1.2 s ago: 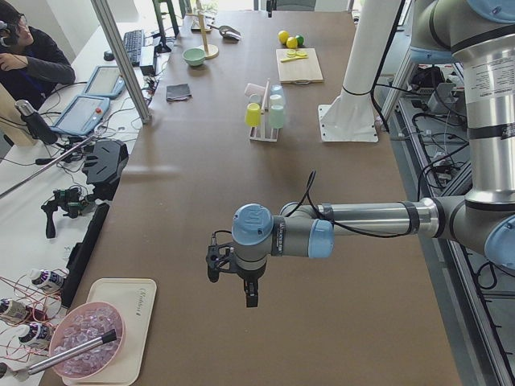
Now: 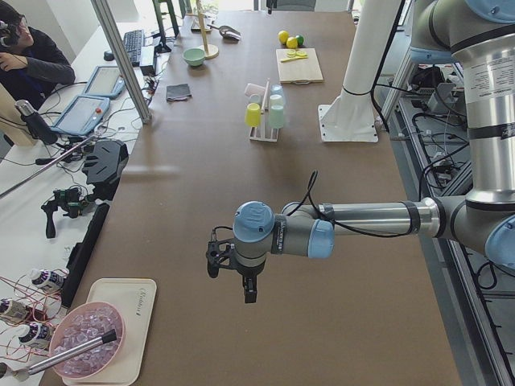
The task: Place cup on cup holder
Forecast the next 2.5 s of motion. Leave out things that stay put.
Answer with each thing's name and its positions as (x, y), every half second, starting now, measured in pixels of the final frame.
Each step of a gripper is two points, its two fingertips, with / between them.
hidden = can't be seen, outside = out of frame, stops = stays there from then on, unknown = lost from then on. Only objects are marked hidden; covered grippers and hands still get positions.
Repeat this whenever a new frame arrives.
robot's left gripper: (248, 297)/(247, 267) (247, 298)/(246, 268) (240, 294)/(241, 264) (237, 288)/(239, 258) (238, 283)/(240, 254) (238, 283)/(240, 253)

